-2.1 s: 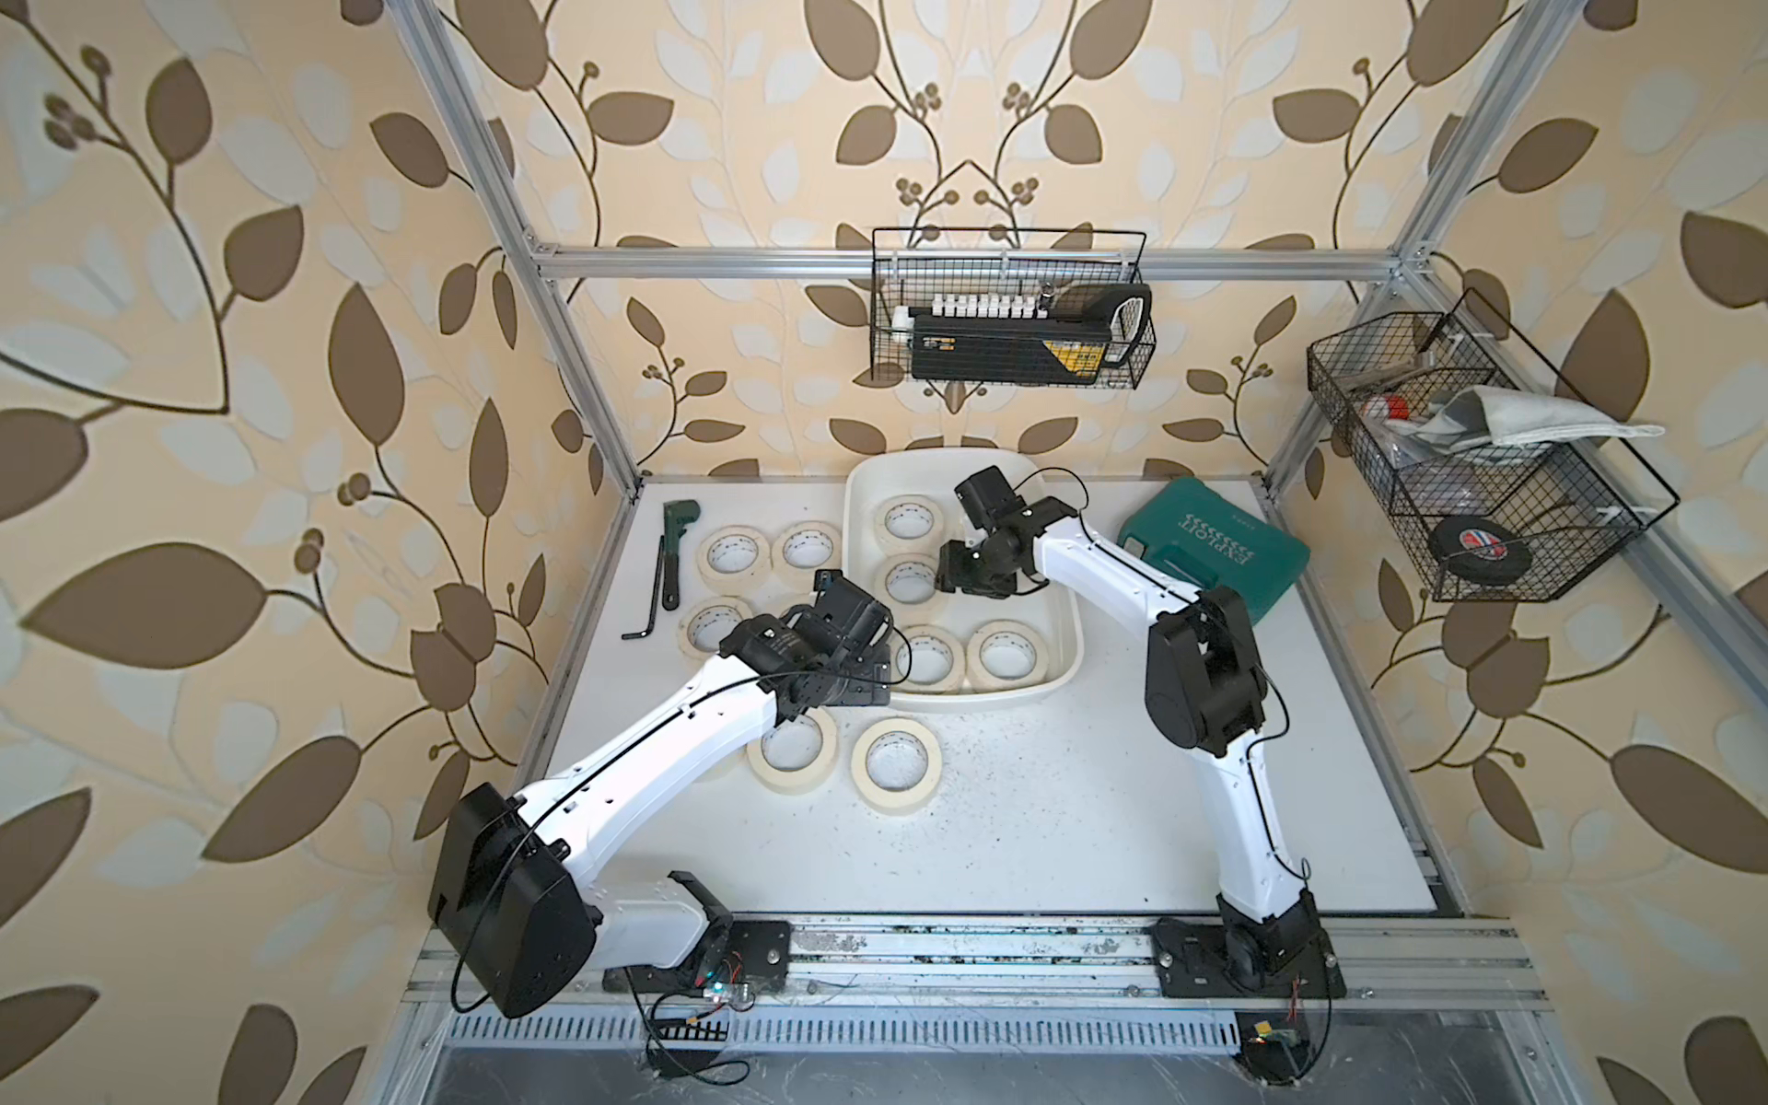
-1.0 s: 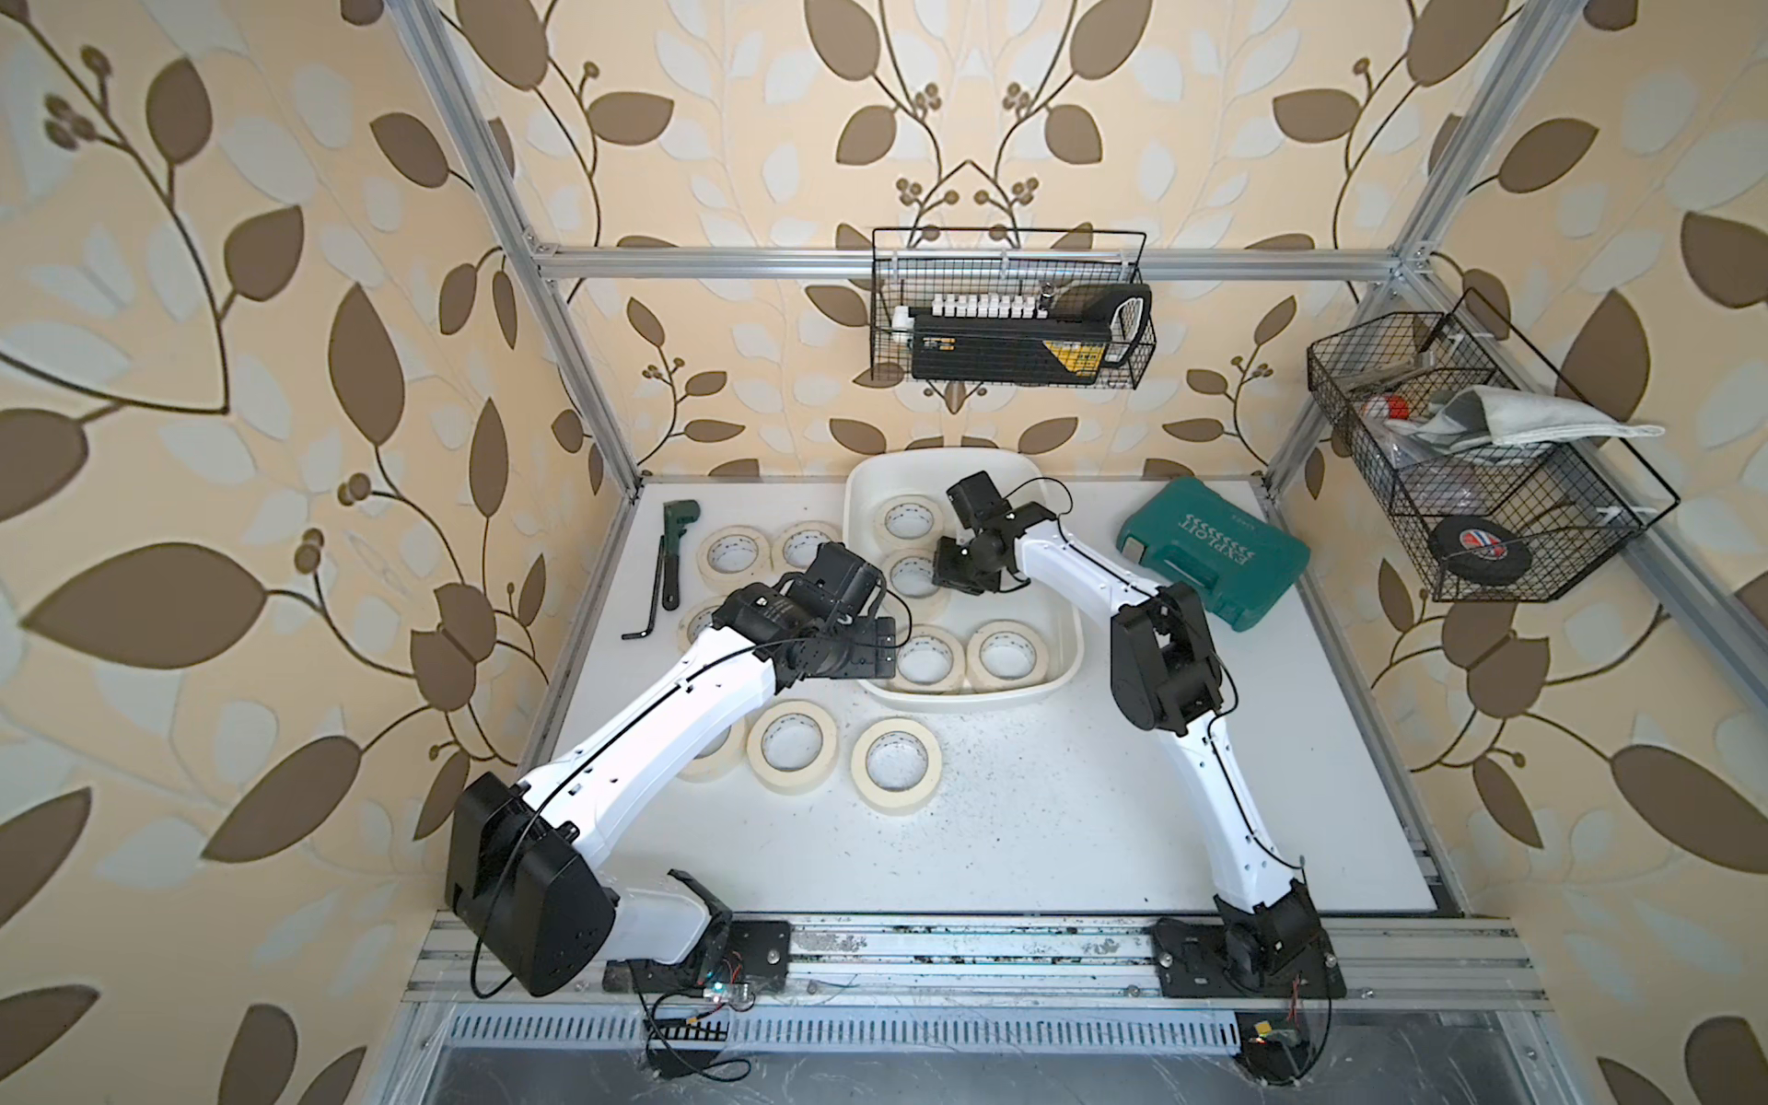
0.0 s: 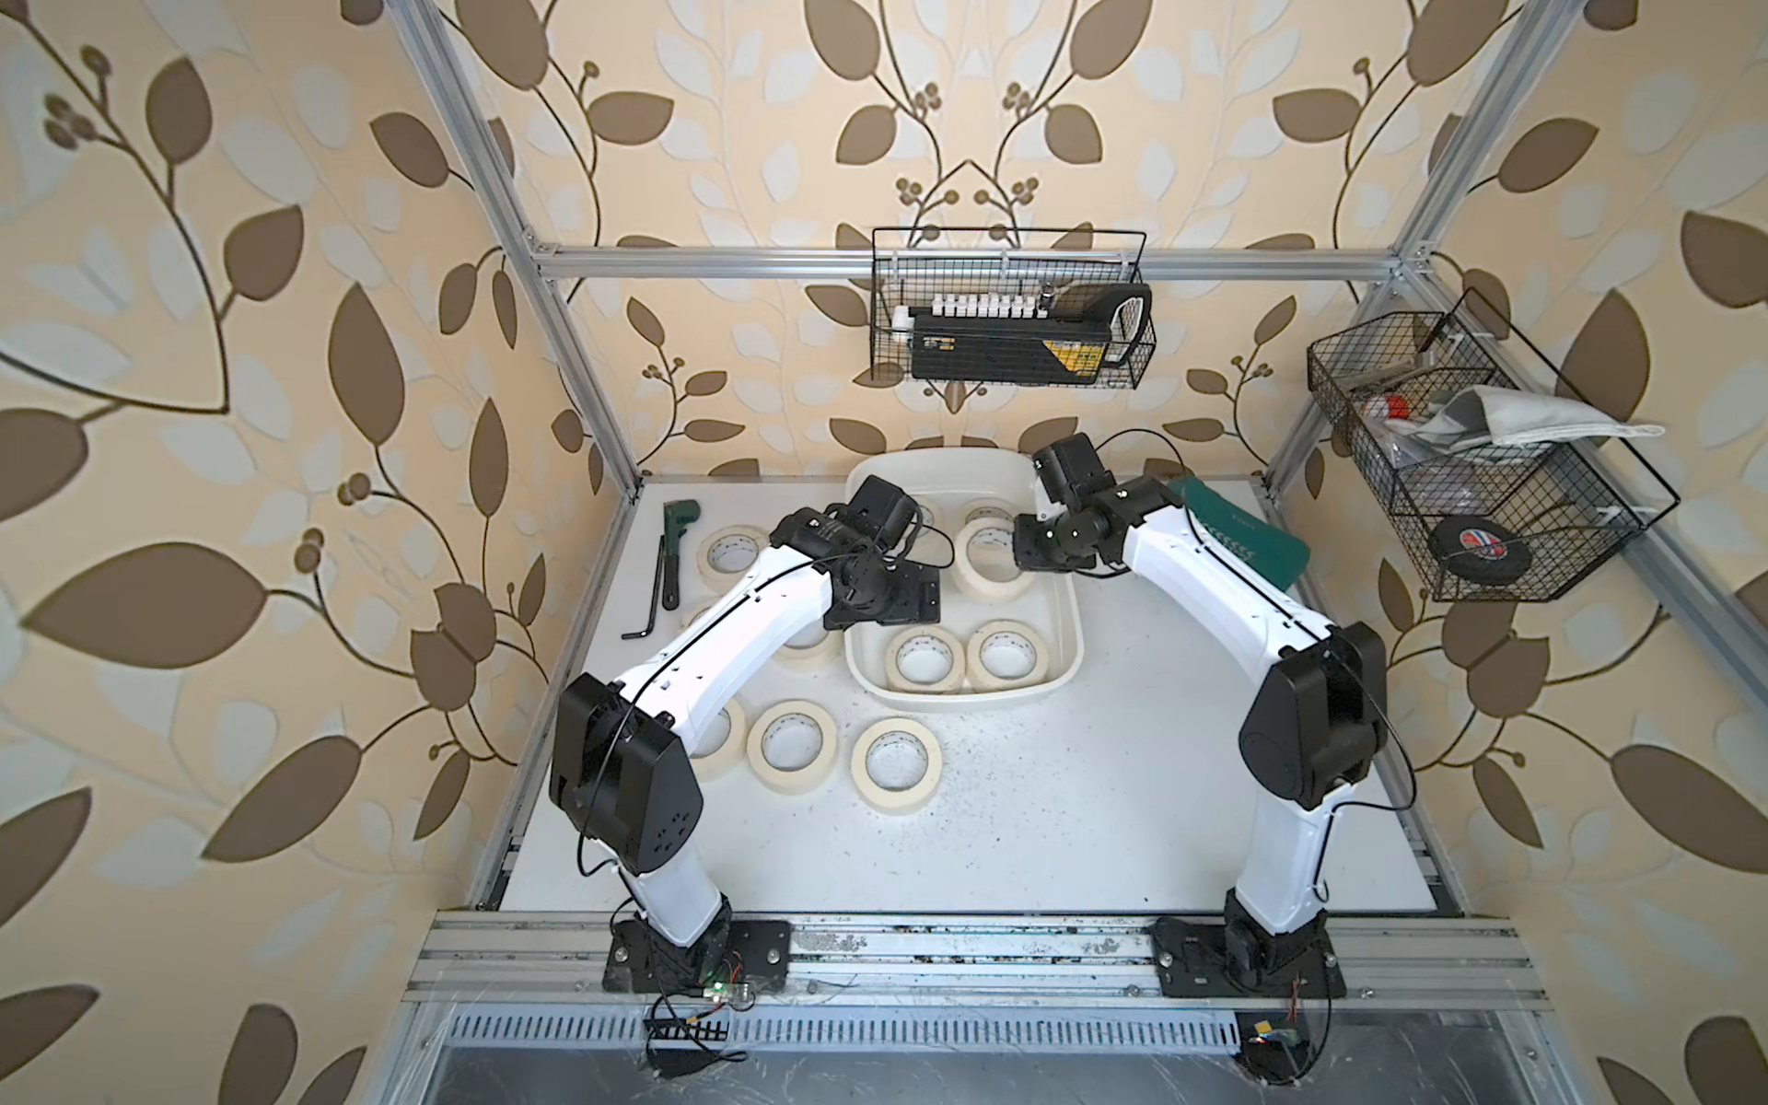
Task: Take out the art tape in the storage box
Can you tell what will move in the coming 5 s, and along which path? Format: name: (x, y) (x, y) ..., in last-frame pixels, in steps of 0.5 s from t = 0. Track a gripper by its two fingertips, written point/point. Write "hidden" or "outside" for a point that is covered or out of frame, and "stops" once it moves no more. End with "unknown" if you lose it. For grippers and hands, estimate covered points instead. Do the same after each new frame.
cream tape roll: (994, 552) (996, 609) (988, 636) (984, 644) (991, 650) (1014, 712) (1011, 765) (997, 771) stops
robot's left gripper: (863, 615)/(932, 610) (908, 620)/(971, 616) (934, 624)/(964, 623) (944, 630)/(958, 631) (941, 635)/(955, 636) (988, 697)/(1001, 703) (977, 737)/(989, 745) (963, 742)/(976, 750) (954, 737)/(972, 748) (959, 722)/(998, 745) (955, 658)/(1006, 683)
robot's right gripper: (1019, 556)/(1030, 556) (1019, 610)/(1031, 609) (1008, 627)/(1020, 625) (998, 620)/(1034, 616) (1040, 560)/(1082, 560) (1081, 544)/(1121, 550) (1075, 552)/(1114, 558) (1074, 553)/(1113, 559) (1070, 558)/(1109, 565) stops

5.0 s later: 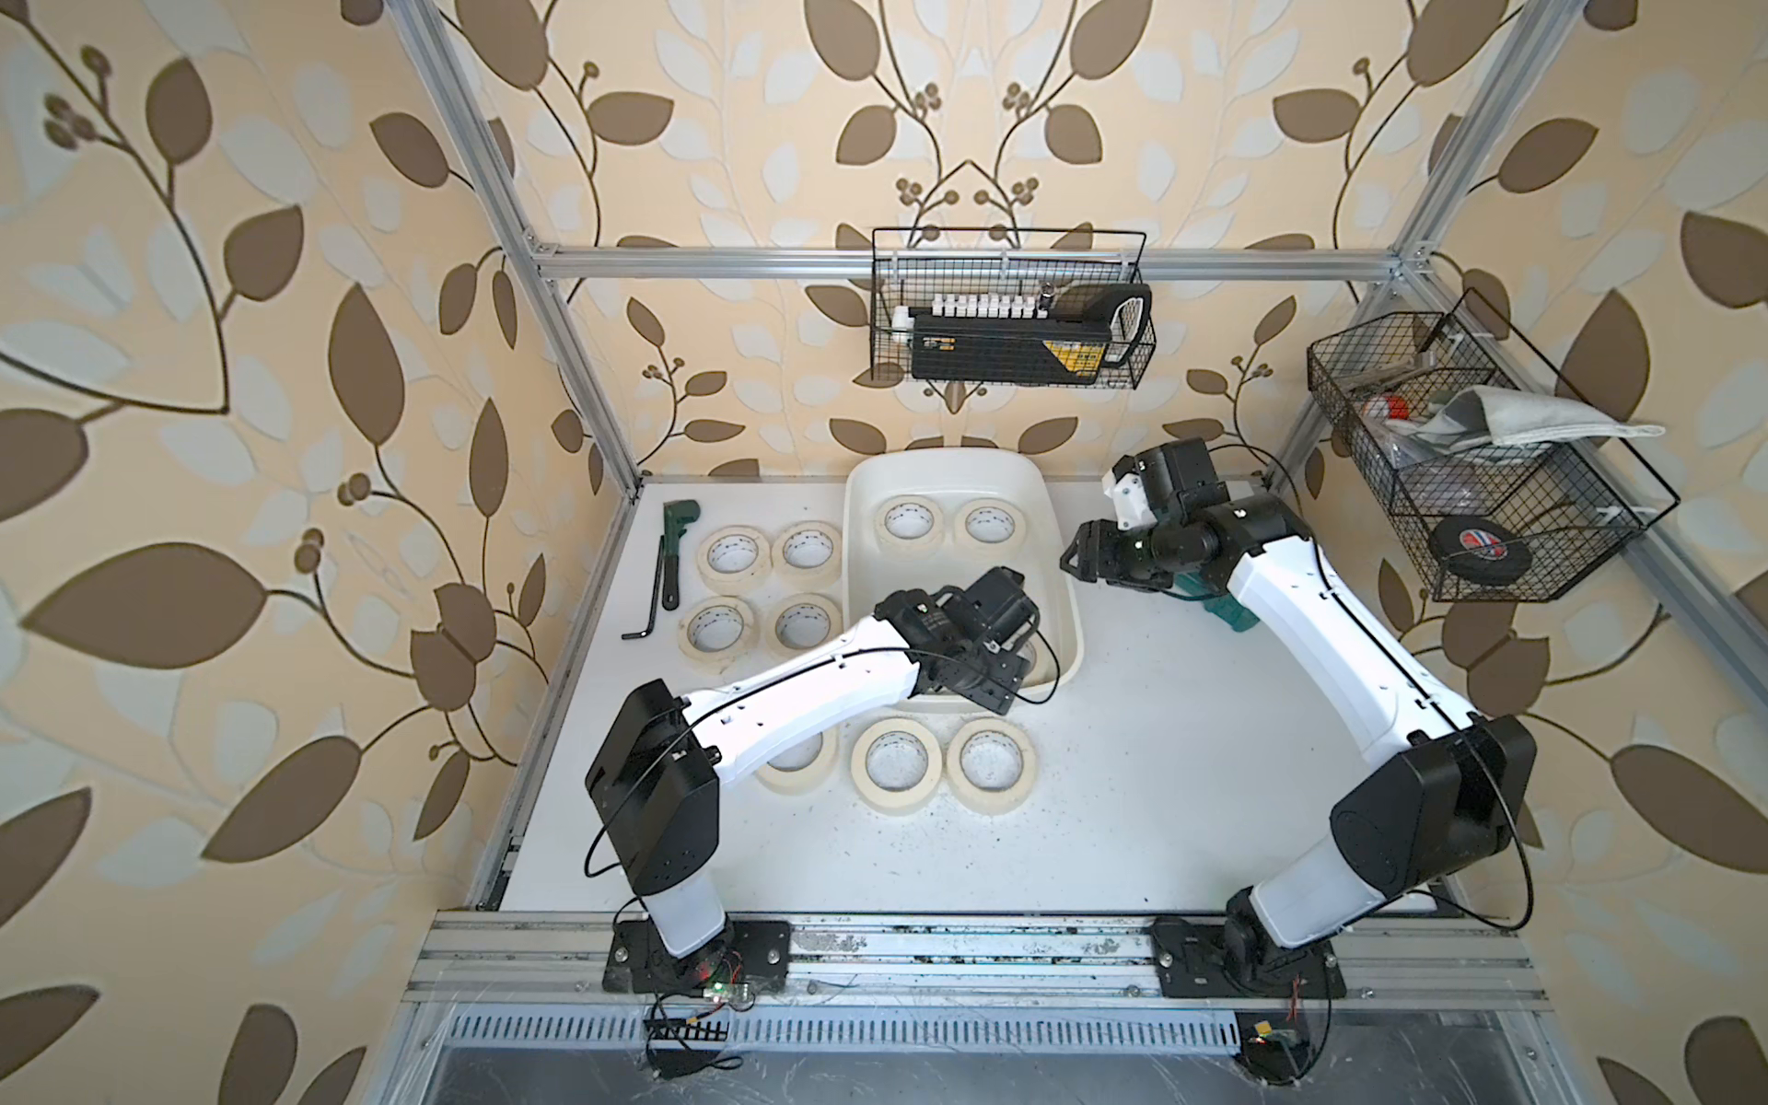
cream tape roll: (923, 660) (923, 660) (923, 660) (923, 660) (923, 660) (923, 658) (924, 650) (927, 637) (930, 624) stops
robot's left gripper: (955, 658)/(1006, 683) (903, 602)/(961, 614) (892, 630)/(944, 641) (890, 636)/(932, 645) (890, 649)/(922, 656) (892, 648)/(906, 652) (881, 626)/(893, 629) (875, 609)/(888, 612) (884, 610)/(898, 613) (891, 614)/(904, 616) (881, 601)/(934, 608)
robot's right gripper: (1063, 563)/(1100, 571) (1058, 566)/(1094, 574) (1055, 570)/(1091, 578) (1054, 572)/(1090, 580) (1052, 573)/(1088, 582) (1049, 573)/(1085, 582) (1027, 575)/(1061, 581) (990, 579)/(1024, 583) (947, 620)/(982, 621) (948, 618)/(967, 619) (963, 620)/(975, 619)

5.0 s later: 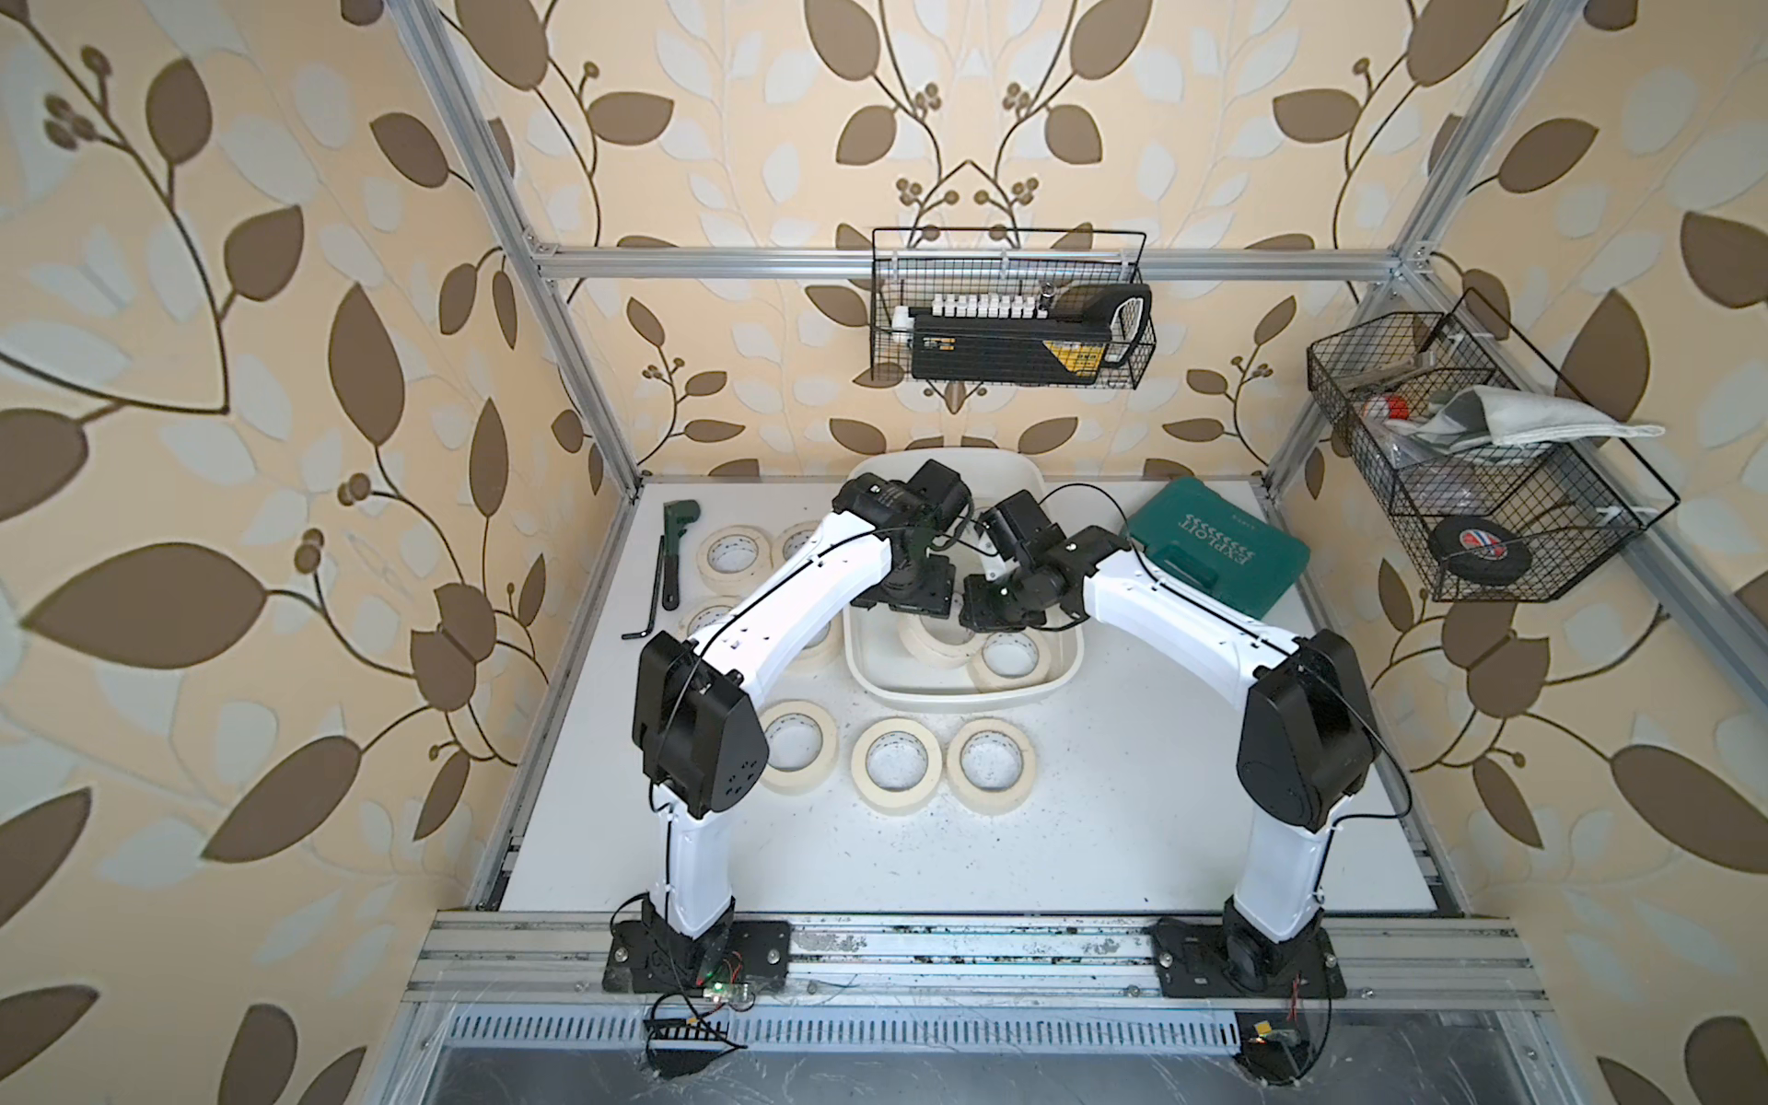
cream tape roll: (942, 619) (1011, 588) (1103, 549) (1135, 565) (1117, 592) (1104, 604) stops
robot's left gripper: (881, 601)/(934, 608) (864, 590)/(934, 596) (862, 597)/(931, 604) (861, 604)/(930, 610) (862, 608)/(931, 615) (864, 611)/(932, 618) (865, 615)/(932, 621) (866, 597)/(933, 590) (873, 562)/(932, 546) (868, 545)/(917, 529) (876, 540)/(918, 525)
robot's right gripper: (963, 620)/(975, 619) (1022, 590)/(1034, 591) (1149, 541)/(1162, 544) (1159, 575)/(1171, 579) (1139, 604)/(1151, 607) (1120, 610)/(1132, 613) (1120, 611)/(1140, 615) (1117, 585)/(1145, 590) (1097, 576)/(1126, 581) stops

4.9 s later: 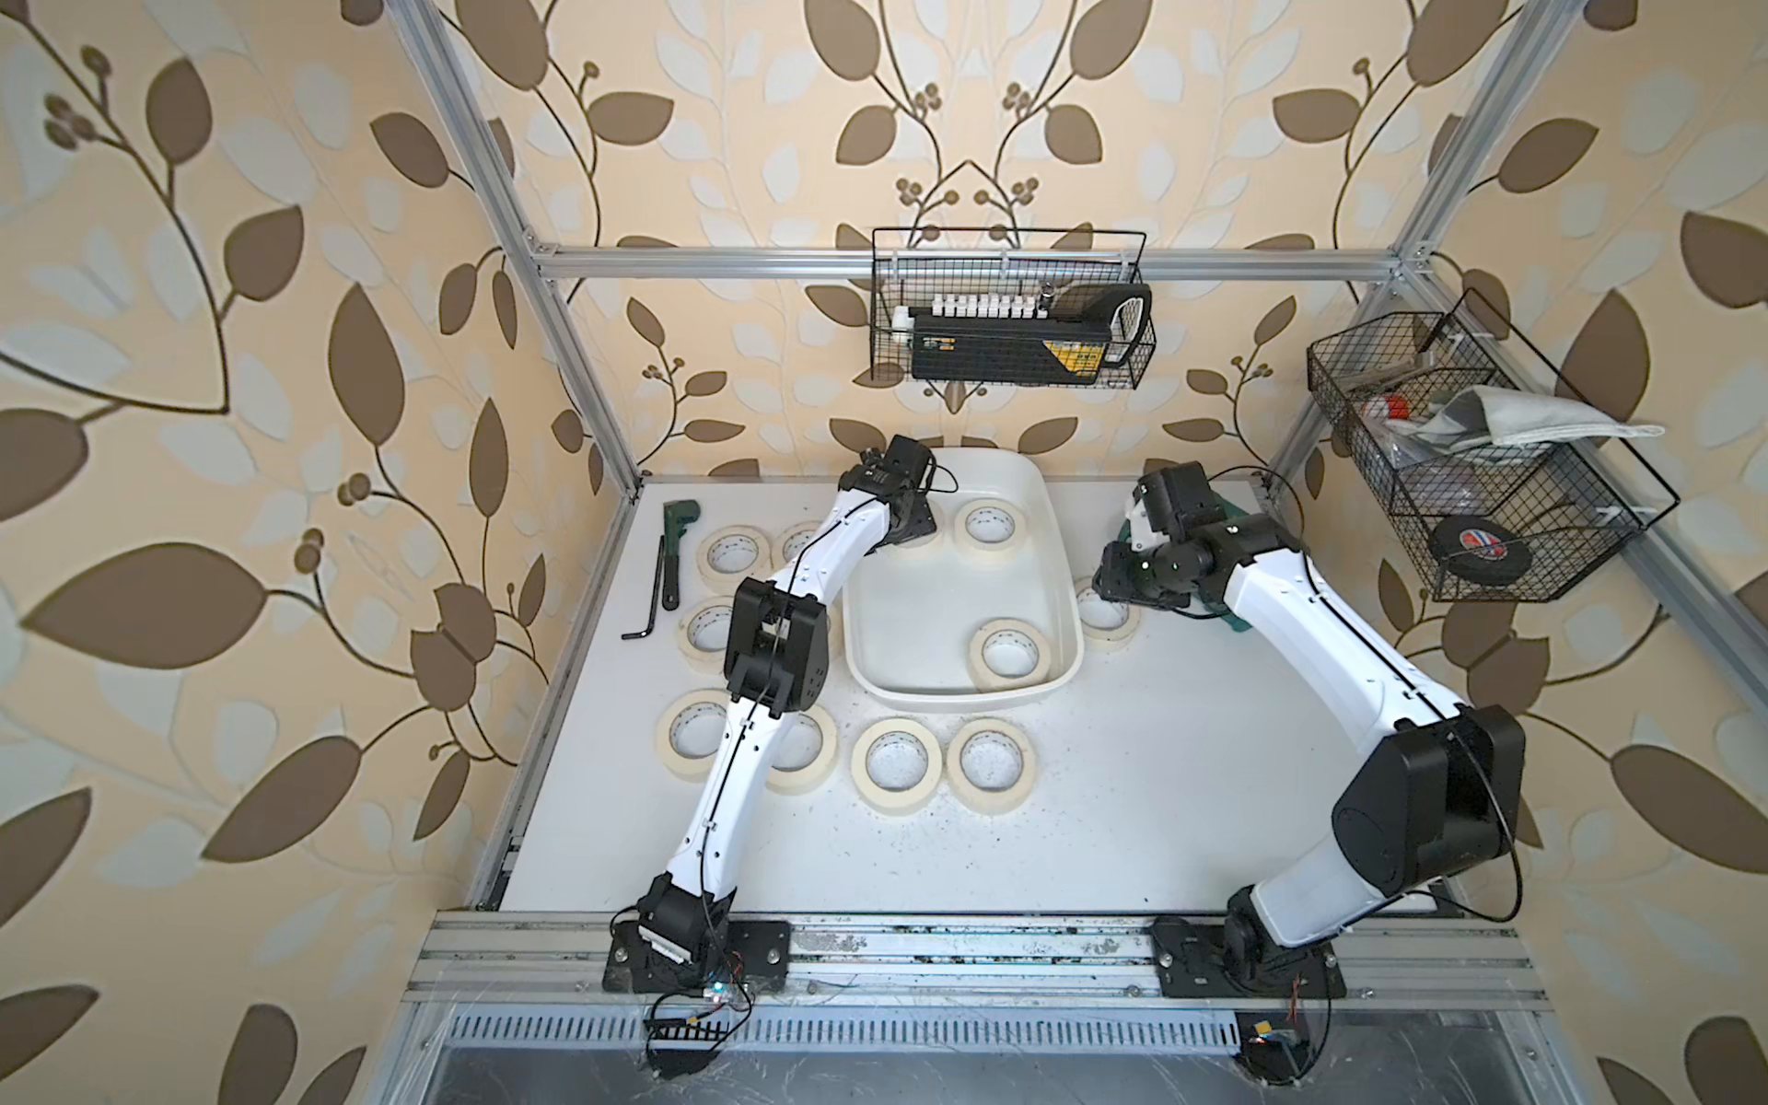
cream tape roll: (909, 522) (909, 522) (912, 522) (923, 522) (937, 525) (950, 528) (1008, 613) (1014, 630) (1049, 611) (1085, 592) (1129, 584)
robot's left gripper: (875, 539)/(917, 524) (880, 545)/(915, 528) (884, 547)/(913, 533) (893, 542)/(908, 534) (887, 552)/(898, 547) (913, 528)/(927, 527) (971, 589)/(984, 596) (981, 592)/(993, 600) (983, 589)/(995, 596) (971, 567)/(1030, 592) (935, 541)/(1003, 555)
robot's right gripper: (1094, 584)/(1124, 590) (1091, 586)/(1121, 591) (1089, 587)/(1118, 592) (1088, 588)/(1118, 594) (1089, 589)/(1119, 595) (1089, 571)/(1118, 578) (1044, 579)/(1072, 583) (1027, 597)/(1059, 595) (1038, 607)/(1049, 606) (1052, 607)/(1063, 606) (1171, 577)/(1183, 580)

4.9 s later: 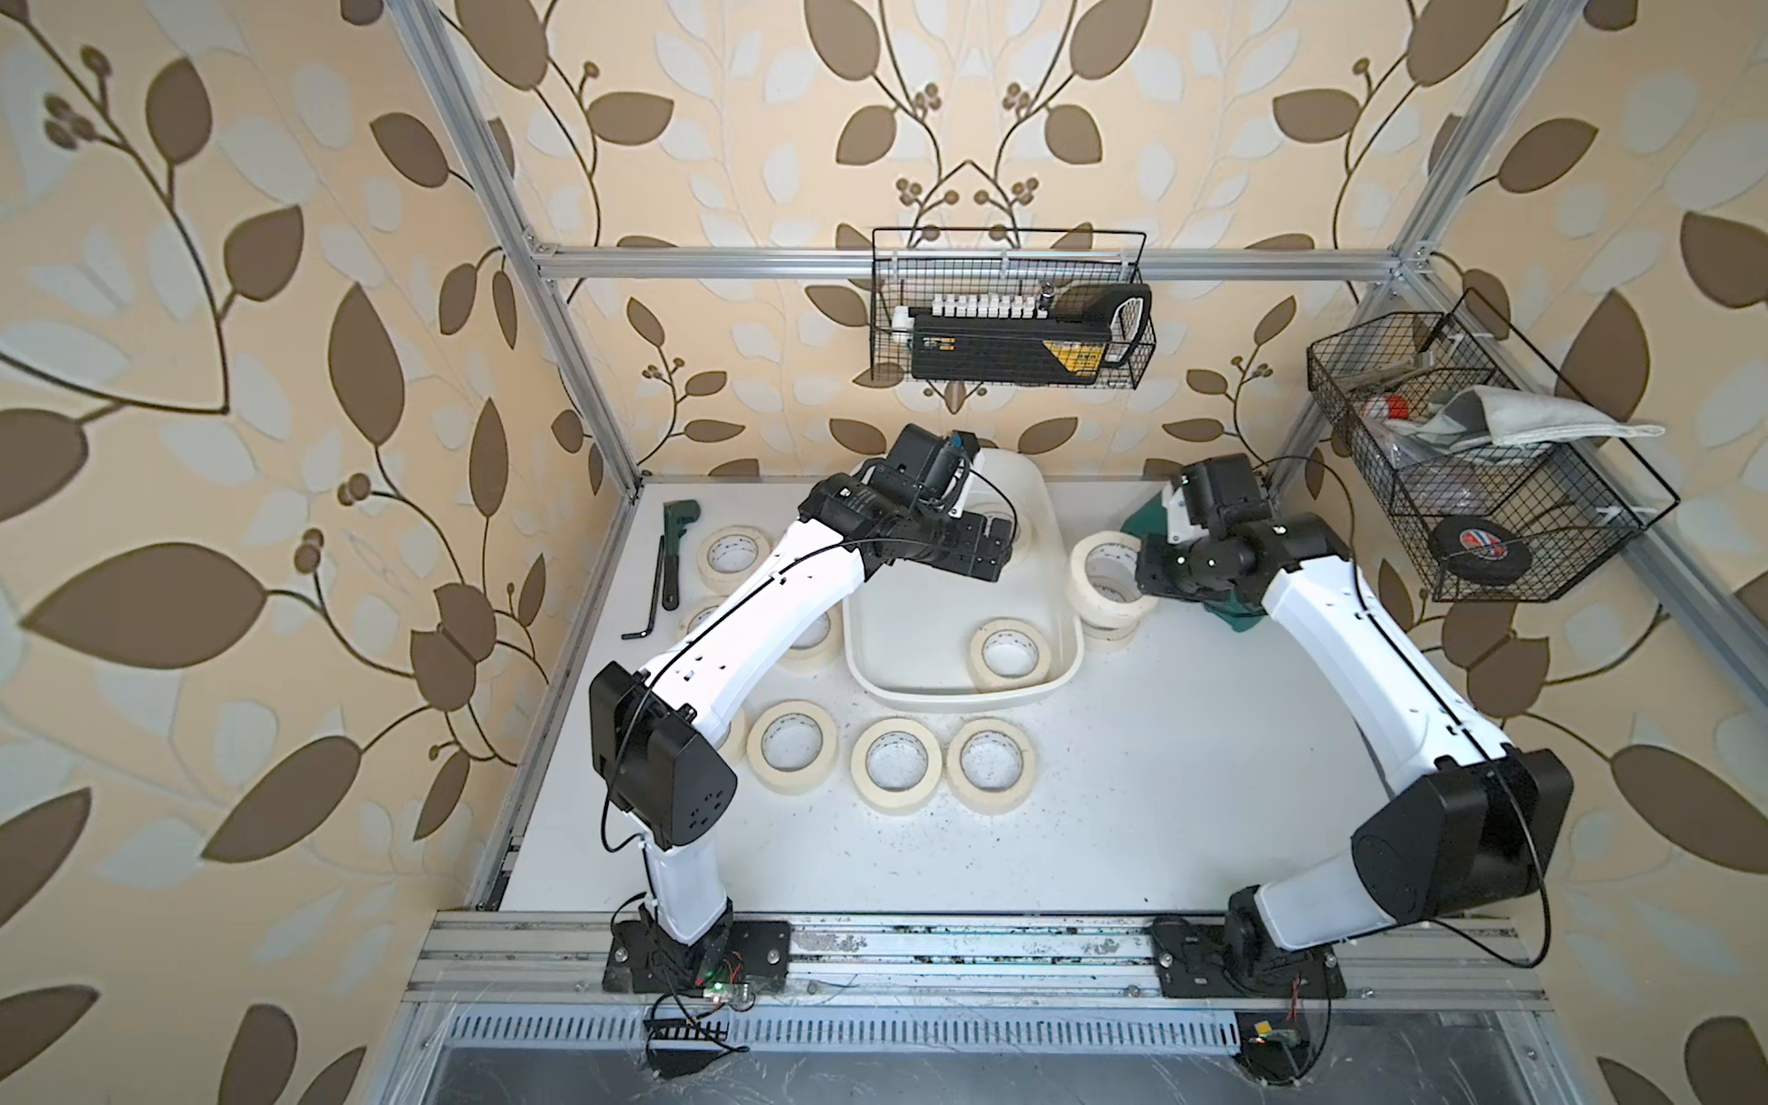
cream tape roll: (1113, 577) (1191, 611) (1191, 631) stops
robot's left gripper: (940, 539)/(1009, 555) (933, 545)/(1001, 555) (927, 553)/(994, 558) (921, 562)/(988, 563) (916, 572)/(981, 566) (929, 563)/(990, 553) (934, 550)/(989, 544) (947, 529)/(991, 526) stops
robot's right gripper: (1141, 576)/(1153, 578) (1221, 620)/(1233, 626) (1225, 646)/(1236, 652) (1212, 648)/(1222, 654) (1201, 634)/(1228, 648) (1171, 606)/(1200, 624) (1141, 596)/(1174, 615) stops

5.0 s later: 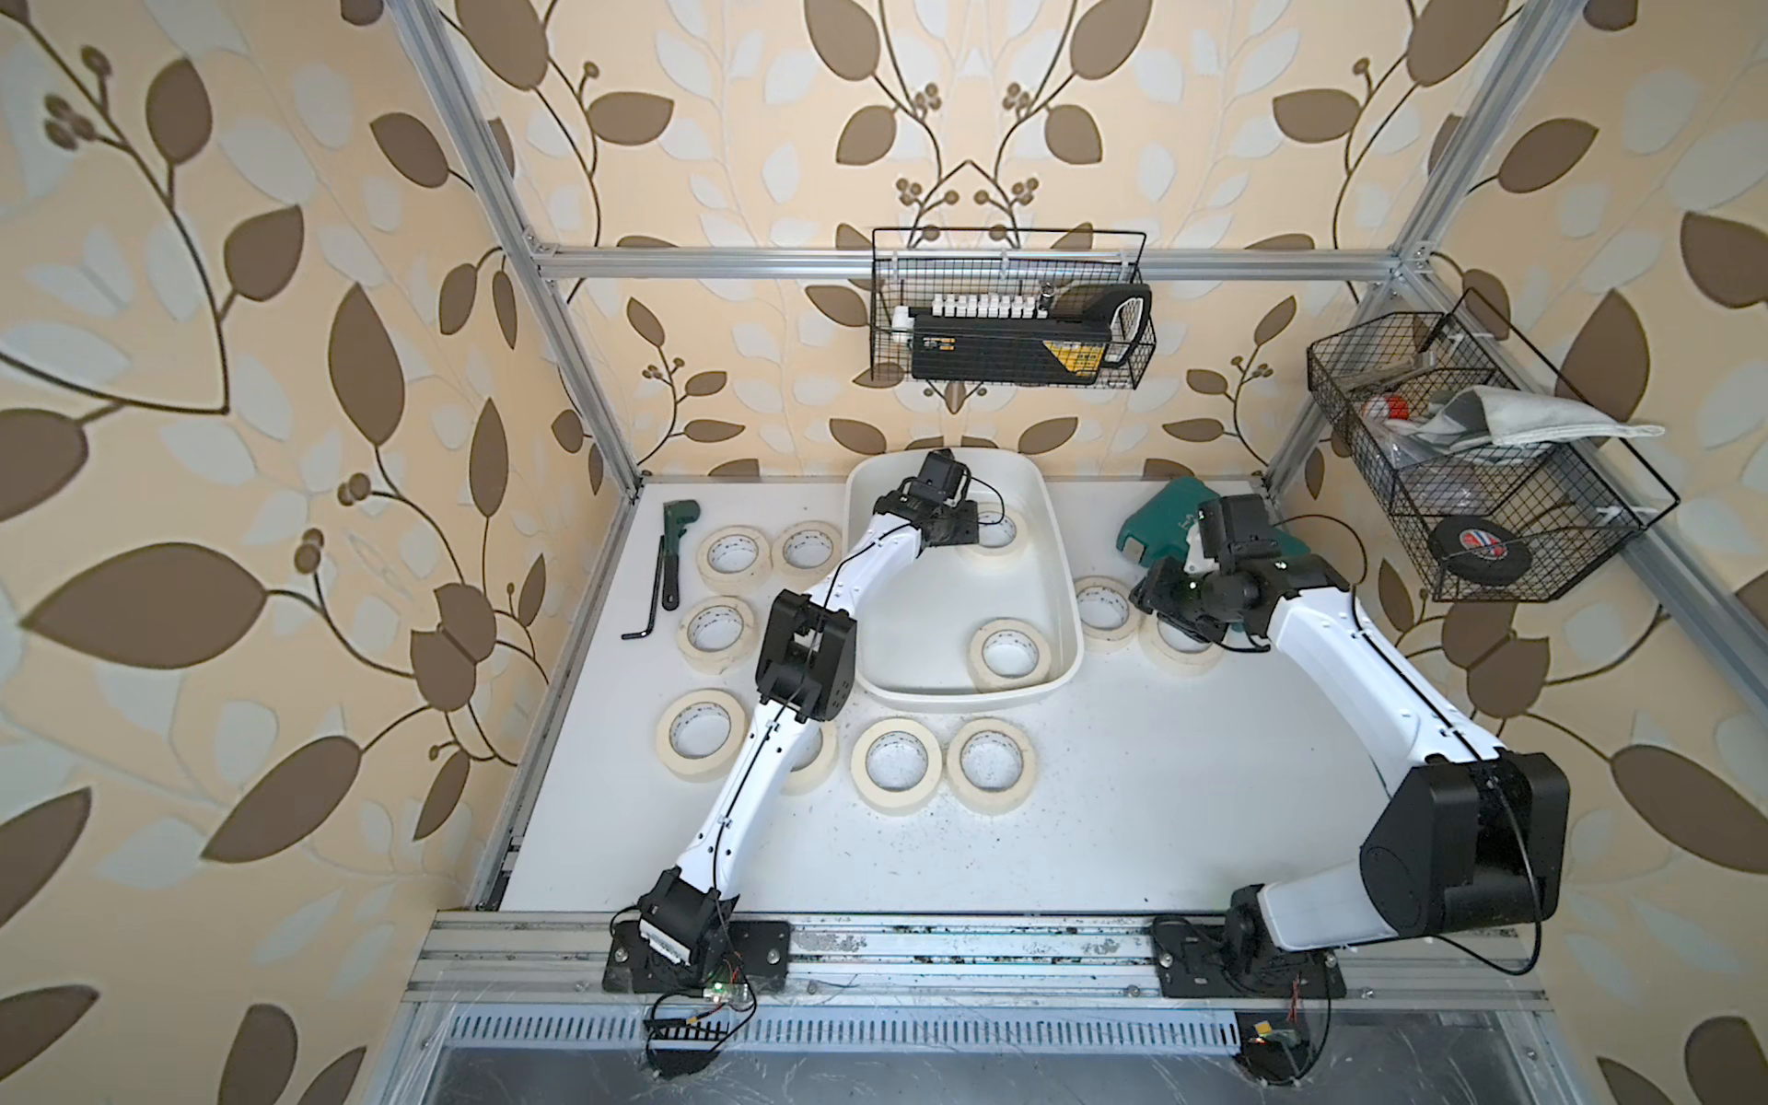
cream tape roll: (992, 536) (990, 539) (986, 547) (994, 570) (1001, 593) (1008, 599) (1008, 599) (1027, 594) (1091, 601) (1136, 645) (1116, 693)
robot's left gripper: (950, 527)/(978, 524) (956, 529)/(971, 528) (955, 538)/(966, 538) (936, 554)/(948, 555) (954, 564)/(967, 567) (968, 574)/(981, 577) (970, 571)/(982, 575) (964, 552)/(1008, 564) (949, 538)/(1019, 554) (947, 547)/(1016, 563) (940, 584)/(1005, 592)
robot's right gripper: (1132, 596)/(1165, 615) (1134, 595)/(1166, 613) (1130, 592)/(1163, 611) (1103, 581)/(1137, 598) (1049, 576)/(1085, 589) (1030, 590)/(1068, 601) (1032, 596)/(1051, 601) (1043, 597)/(1054, 599) (1140, 588)/(1151, 592) (1172, 669)/(1184, 673) (1147, 702)/(1159, 706)

